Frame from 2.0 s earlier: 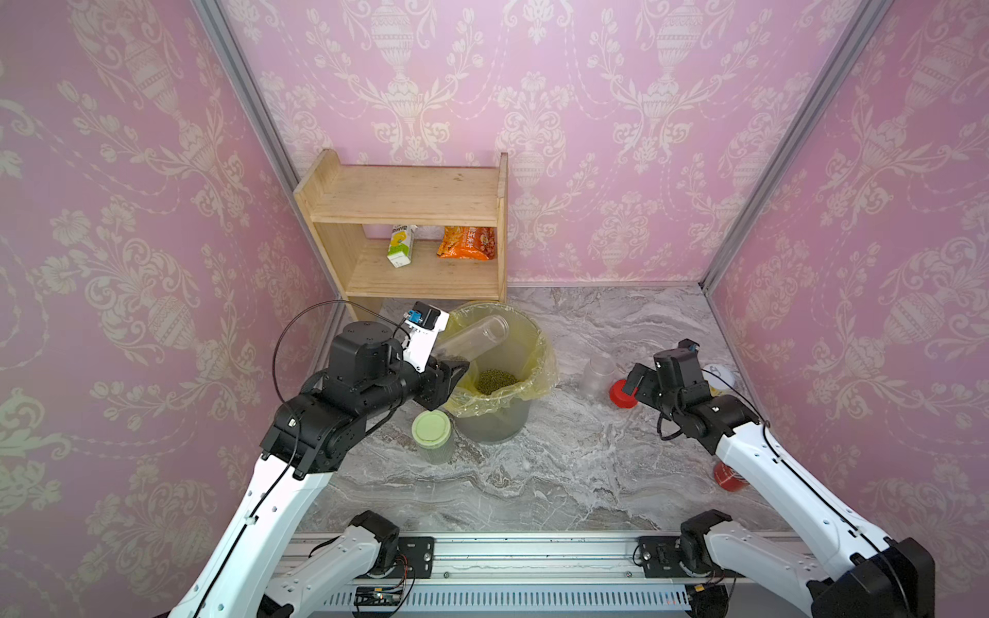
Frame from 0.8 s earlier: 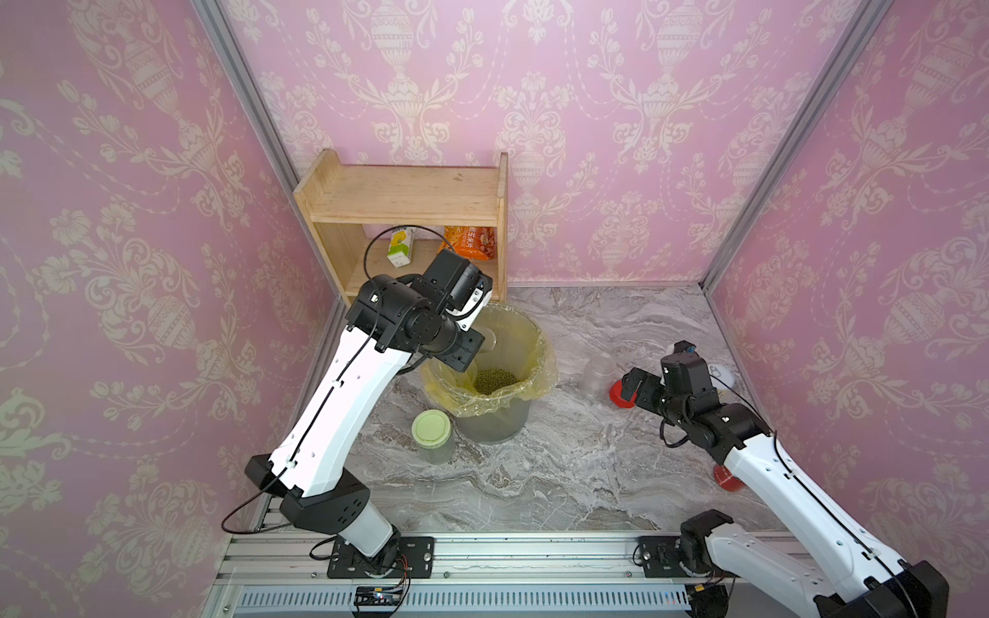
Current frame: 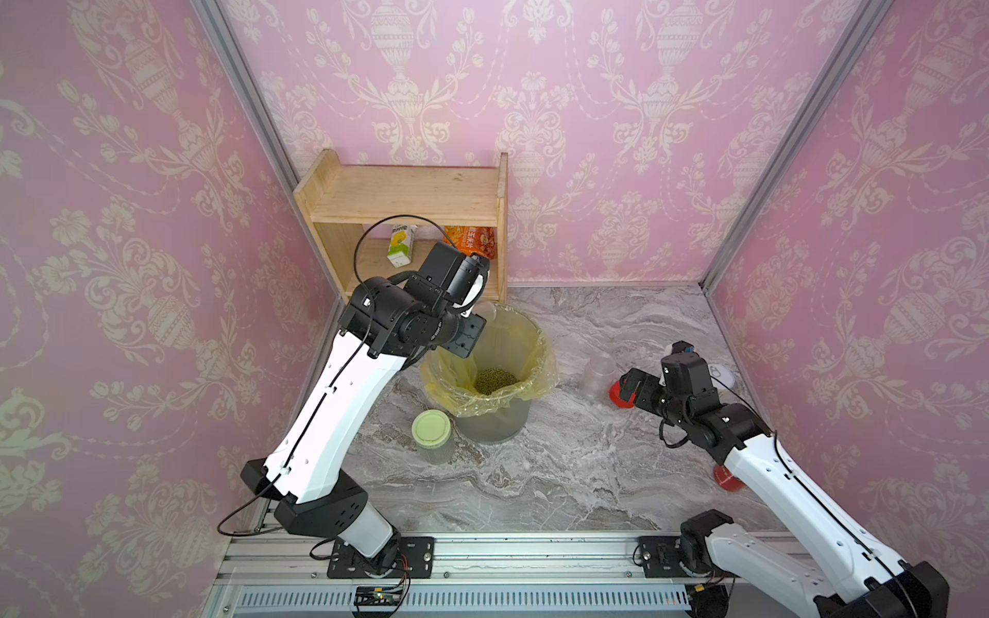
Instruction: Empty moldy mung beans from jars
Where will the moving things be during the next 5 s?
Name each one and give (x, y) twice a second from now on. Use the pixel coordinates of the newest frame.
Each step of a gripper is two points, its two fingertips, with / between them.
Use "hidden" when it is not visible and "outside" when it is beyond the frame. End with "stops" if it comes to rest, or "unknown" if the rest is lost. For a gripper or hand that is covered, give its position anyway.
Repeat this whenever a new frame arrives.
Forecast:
clear empty jar: (477, 318) (491, 313) (505, 307) (519, 301) (542, 294) (561, 289) (564, 297) (557, 300) (554, 306) (556, 318) (562, 334)
robot's left gripper: (450, 320)/(474, 333) (449, 325)/(474, 337) (453, 342)/(477, 354) (498, 309)/(521, 320) (527, 295)/(550, 307) (536, 298)/(557, 310) (541, 306)/(561, 318) (534, 305)/(555, 318) (526, 310)/(550, 324) (523, 313)/(551, 331) (513, 315)/(543, 336)
robot's right gripper: (621, 379)/(659, 394) (620, 378)/(659, 394) (606, 368)/(636, 384) (606, 328)/(614, 343) (585, 304)/(589, 319) (575, 286)/(578, 303) (565, 271)/(566, 287) (561, 265)/(559, 281) (554, 267)/(552, 282) (545, 277)/(548, 291) (546, 278)/(556, 288)

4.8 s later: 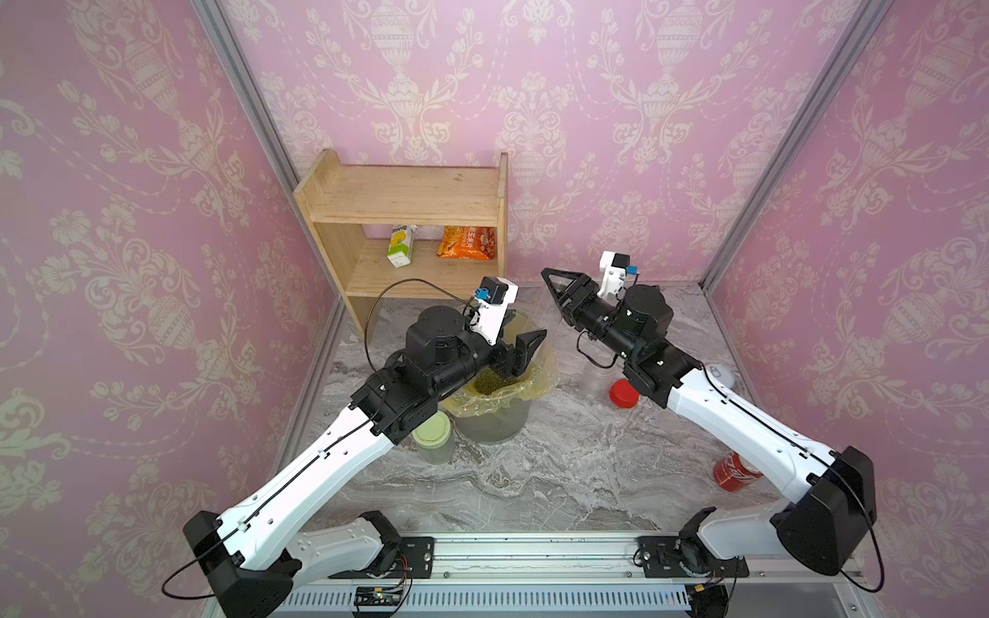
clear empty jar: (556, 324) (572, 339) (585, 321) (588, 318) (586, 319) (580, 320) (575, 323) (576, 328) (591, 335) (614, 347) (594, 378)
robot's left gripper: (516, 314)/(545, 334) (530, 322)/(558, 346) (564, 328)/(588, 350) (570, 333)/(593, 351) (571, 341)/(589, 355) (561, 340)/(577, 353) (557, 344)/(573, 358) (555, 345)/(572, 359) (546, 337)/(577, 362) (529, 329)/(562, 356) (520, 331)/(555, 358)
robot's right gripper: (544, 271)/(549, 284) (557, 282)/(570, 287) (572, 282)/(586, 284) (579, 277)/(594, 281) (583, 274)/(597, 279) (580, 275)/(599, 283) (583, 279)/(598, 286) (573, 287)/(588, 293) (586, 293)/(603, 300) (603, 315)/(624, 316) (583, 356)/(604, 348)

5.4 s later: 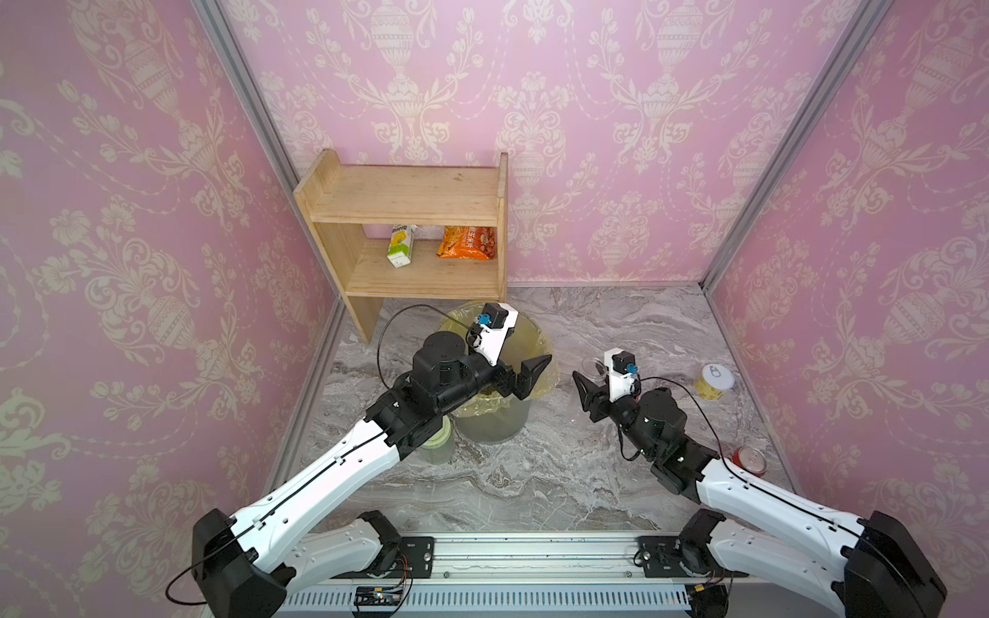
clear empty jar: (589, 396) (578, 395) (572, 394) stops
robot's left gripper: (514, 330)/(549, 357) (514, 328)/(549, 355) (512, 328)/(548, 354) (508, 329)/(545, 355) (508, 330)/(544, 356) (496, 338)/(534, 364) (436, 341)/(482, 365) (403, 403)/(449, 422) (411, 419)/(455, 428) (402, 424)/(446, 425) (415, 429)/(456, 428)
robot's right gripper: (573, 372)/(594, 364) (563, 375)/(583, 366) (556, 375)/(576, 367) (554, 370)/(576, 362) (551, 369)/(581, 358) (557, 362)/(595, 349) (561, 362)/(600, 349) (577, 348)/(618, 338) (584, 350)/(624, 340) stops

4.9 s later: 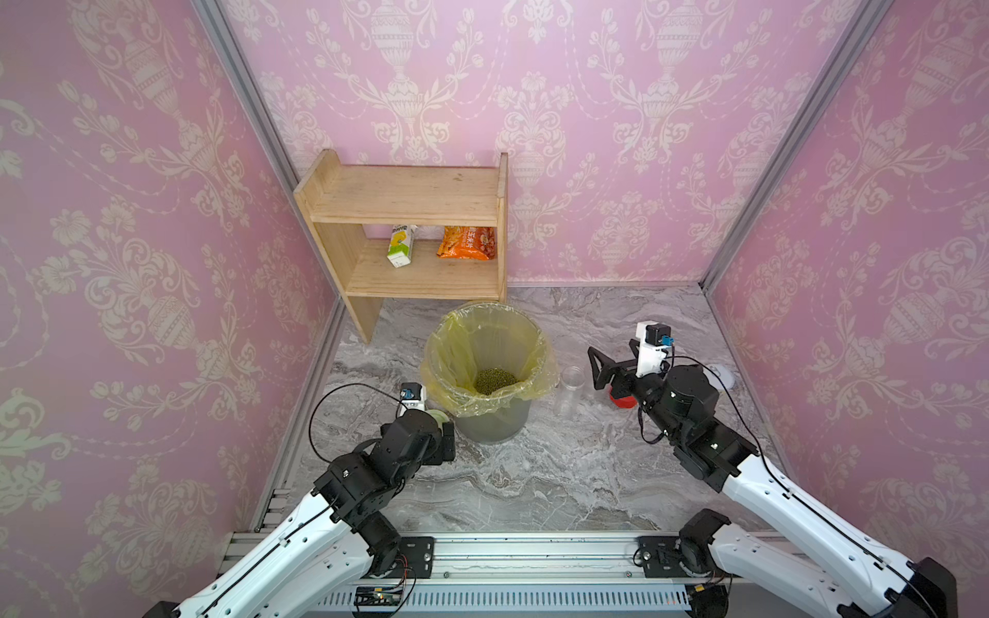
jar with green lid: (433, 437) (435, 435) (434, 426) (433, 423) (431, 422) (430, 420) (430, 418) stops
robot's left gripper: (411, 426)/(453, 426) (416, 434)/(457, 433) (421, 436)/(449, 434) (416, 431)/(456, 428) (416, 424)/(457, 419) (416, 421)/(452, 416) (415, 421)/(444, 417) (413, 421)/(446, 416) (412, 411)/(449, 405) stops

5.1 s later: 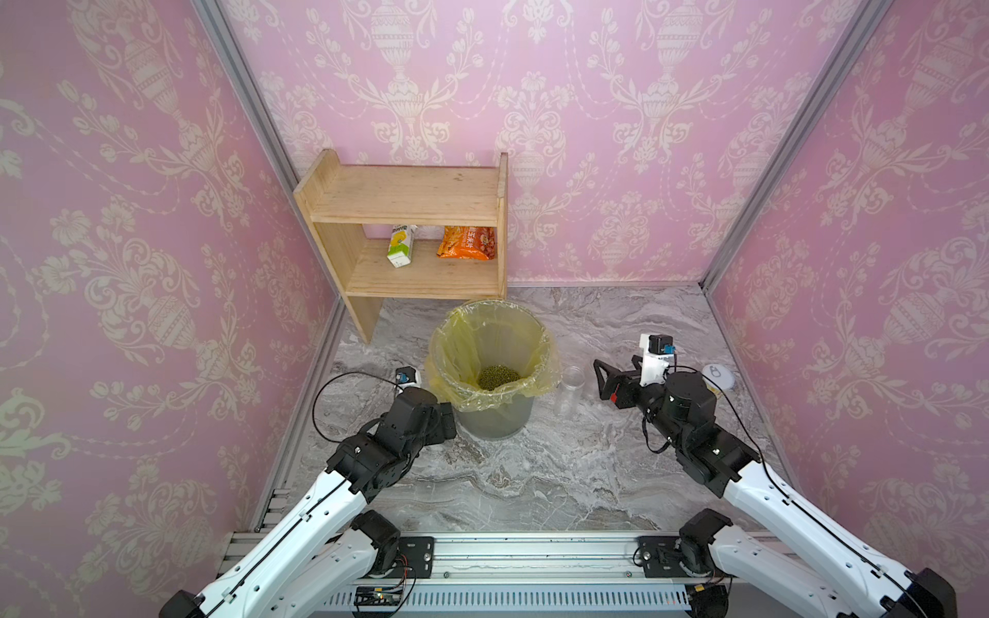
jar with green lid: (431, 411) (431, 411) hidden hidden (428, 417) (423, 419) (416, 410) (411, 394) (408, 383) (406, 382) (407, 374)
robot's left gripper: (410, 416)/(451, 409) (410, 412)/(451, 405) (410, 414)/(450, 408) (414, 409)/(451, 404) (411, 411)/(446, 406) (407, 415)/(442, 410) (398, 411)/(435, 405) (389, 388)/(429, 384) (384, 377)/(425, 375) (383, 377)/(424, 376) (379, 369)/(422, 369)
robot's right gripper: (594, 362)/(630, 358) (596, 363)/(633, 359) (597, 362)/(634, 359) (597, 362)/(634, 359) (595, 363)/(632, 360) (583, 371)/(615, 364) (560, 374)/(587, 358) (533, 383)/(556, 358) (511, 376)/(531, 350) (480, 373)/(497, 346) (465, 373)/(482, 347)

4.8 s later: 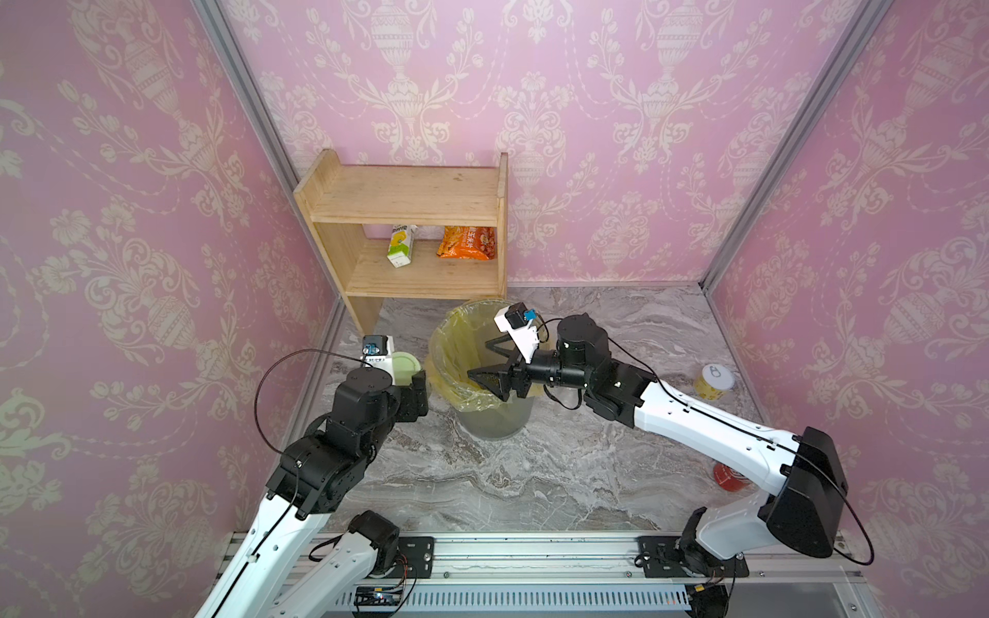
jar with green lid: (406, 380) (408, 365) (411, 343) (417, 328) (431, 319) (450, 310) (467, 305) (476, 300) stops
robot's left gripper: (382, 375)/(424, 374) (380, 357)/(423, 358) (386, 330)/(431, 332) (391, 316)/(436, 320) (408, 310)/(451, 316) (428, 299)/(468, 304) (444, 294)/(481, 299) (447, 287)/(480, 288) (452, 285)/(483, 284) (450, 281)/(480, 280) (446, 281)/(473, 276)
robot's right gripper: (468, 373)/(485, 346) (462, 370)/(479, 344) (458, 366)/(475, 341) (456, 362)/(474, 335) (454, 354)/(475, 322) (456, 347)/(479, 313) (463, 342)/(488, 309) (470, 332)/(496, 299) (473, 327)/(500, 293) (468, 321)/(493, 289) (466, 321)/(490, 290)

